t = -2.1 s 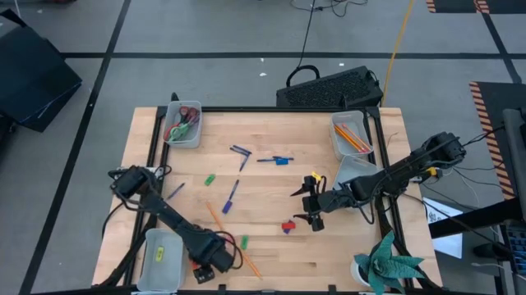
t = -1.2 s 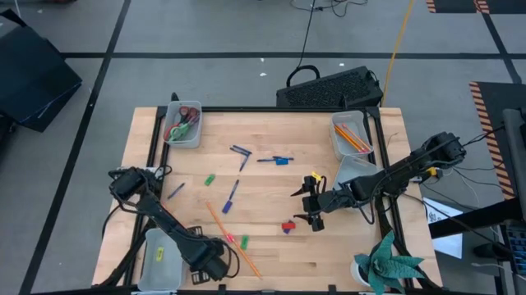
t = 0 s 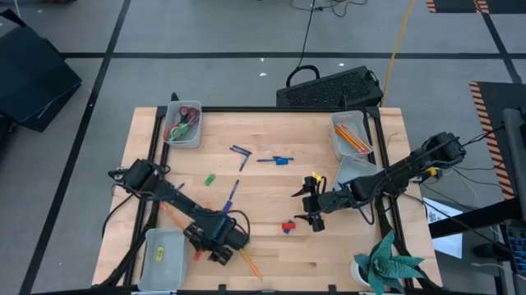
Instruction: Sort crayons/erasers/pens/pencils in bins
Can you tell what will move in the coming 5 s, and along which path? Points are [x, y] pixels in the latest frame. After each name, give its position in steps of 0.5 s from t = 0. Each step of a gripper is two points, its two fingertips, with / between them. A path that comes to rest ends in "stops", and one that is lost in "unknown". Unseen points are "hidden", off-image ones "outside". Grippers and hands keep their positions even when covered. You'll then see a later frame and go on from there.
orange eraser: [198, 254] [199, 254] [202, 253] [208, 251] [214, 249] [218, 247] [218, 247] [219, 246] [220, 247] [206, 248] [188, 250]
robot's left gripper: [196, 250]/[207, 259] [192, 252]/[202, 260] [198, 250]/[211, 259] [212, 246]/[221, 253] [214, 249]/[224, 255] [218, 245]/[220, 247] [215, 245]/[219, 247] [215, 244]/[223, 246] [217, 246]/[223, 248] [217, 246]/[220, 247] [195, 247]/[199, 249]
robot's right gripper: [294, 215]/[292, 197] [295, 216]/[293, 197] [296, 216]/[293, 197] [297, 215]/[293, 197] [298, 218]/[294, 200] [301, 220]/[296, 202] [302, 220]/[297, 202] [303, 221]/[297, 204] [309, 233]/[300, 216] stops

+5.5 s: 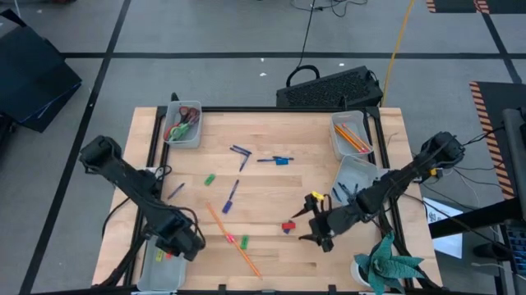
red eraser: [288, 225] [288, 225] [288, 225] [287, 224] [286, 221] [286, 221] [286, 221] hidden [283, 218] [286, 231] [287, 237]
robot's left gripper: [167, 253]/[171, 255] [155, 249]/[163, 254] [180, 236]/[188, 244] [231, 209]/[235, 222] [248, 210]/[253, 223] [249, 215]/[255, 227] [250, 213]/[256, 225] [254, 216]/[260, 227] [262, 222]/[267, 234] [277, 226]/[280, 239] [299, 233]/[300, 248]
robot's right gripper: [298, 237]/[292, 218] [289, 227]/[285, 212] [289, 230]/[286, 220] [288, 227]/[287, 224] [286, 223]/[286, 218] [288, 227]/[287, 222] [282, 226]/[281, 216] [281, 223]/[280, 217] [279, 220]/[278, 217] [286, 241]/[285, 237] [285, 243]/[283, 239]

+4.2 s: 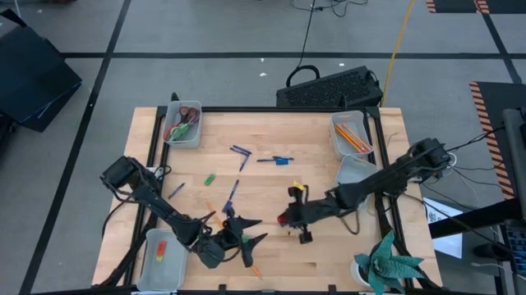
red eraser: [283, 219] [288, 238] [286, 236] [286, 237] [279, 233] [233, 233] hidden hidden hidden hidden [165, 259]
robot's left gripper: [264, 222]/[269, 234] [293, 228]/[295, 243] [294, 230]/[297, 246] [294, 227]/[297, 242] [293, 233]/[294, 237] [235, 223]/[236, 226] [169, 268]/[171, 270] [157, 258]/[161, 260] [147, 261]/[159, 269] [207, 225]/[216, 228] [246, 167]/[253, 172]
robot's right gripper: [279, 222]/[279, 219] [285, 242]/[284, 238] [283, 240]/[282, 236] [284, 240]/[282, 236] [285, 243]/[282, 232] [301, 219]/[299, 196] [302, 178]/[307, 160] [292, 223]/[291, 206] [292, 230]/[287, 217] [285, 227]/[280, 219] [285, 220]/[284, 218]

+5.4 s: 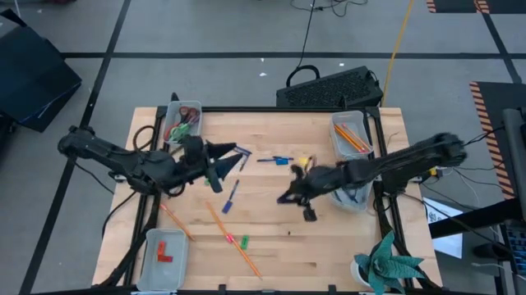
purple eraser: [280, 201] [299, 156] [290, 157] [286, 151] [285, 151] [283, 154] [261, 175] [241, 195] hidden hidden [168, 255]
robot's left gripper: [237, 144]/[243, 155] [278, 159]/[276, 173] [289, 156]/[285, 170] [288, 146]/[288, 159] [289, 148]/[290, 160] [290, 154]/[290, 158] [282, 164]/[282, 167] [203, 243]/[205, 244] [167, 265]/[170, 266] [156, 258]/[166, 261] [193, 229]/[200, 230]
robot's right gripper: [280, 203]/[279, 200] [300, 153]/[299, 150] [289, 160]/[288, 157] [286, 147]/[286, 144] [284, 147]/[284, 144] [282, 148]/[282, 145] [289, 154]/[289, 144] [291, 160]/[291, 148] [289, 170]/[288, 157] [296, 181]/[296, 169] [294, 179]/[294, 168]

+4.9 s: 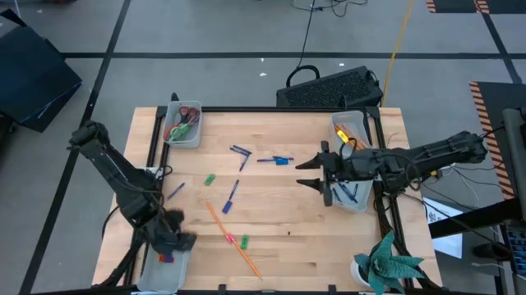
robot's left gripper: [176, 250]/[184, 252] [213, 201]/[223, 205] [220, 204]/[230, 208] [222, 206]/[224, 207] [226, 205]/[230, 209] [219, 202]/[226, 210] [224, 199]/[230, 205] [223, 199]/[231, 207] stops
robot's right gripper: [296, 180]/[296, 168] [294, 179]/[295, 169] [293, 178]/[295, 168] [293, 176]/[295, 167] [293, 176]/[295, 167] [293, 176]/[295, 166] [293, 174]/[295, 164] [293, 176]/[294, 166] [297, 197]/[295, 185] stops

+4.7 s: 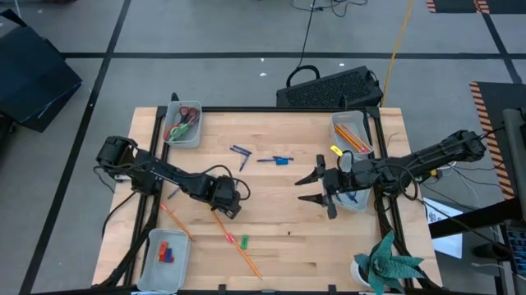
robot's left gripper: [223, 201]/[229, 206] [219, 199]/[227, 205] [220, 200]/[230, 207] [217, 206]/[226, 213] [215, 203]/[226, 211] [219, 202]/[228, 210] [221, 206]/[227, 211] [225, 204]/[227, 207] [189, 242]/[191, 245] [164, 255]/[166, 258] [165, 250]/[171, 256]
robot's right gripper: [297, 197]/[295, 185] [296, 194]/[295, 182] [295, 188]/[294, 174] [294, 186]/[294, 172] [295, 187]/[294, 173] [295, 187]/[294, 174] [294, 185]/[294, 172] [294, 187]/[294, 174] [295, 188]/[295, 175] [295, 186]/[296, 173] [299, 196]/[299, 183]

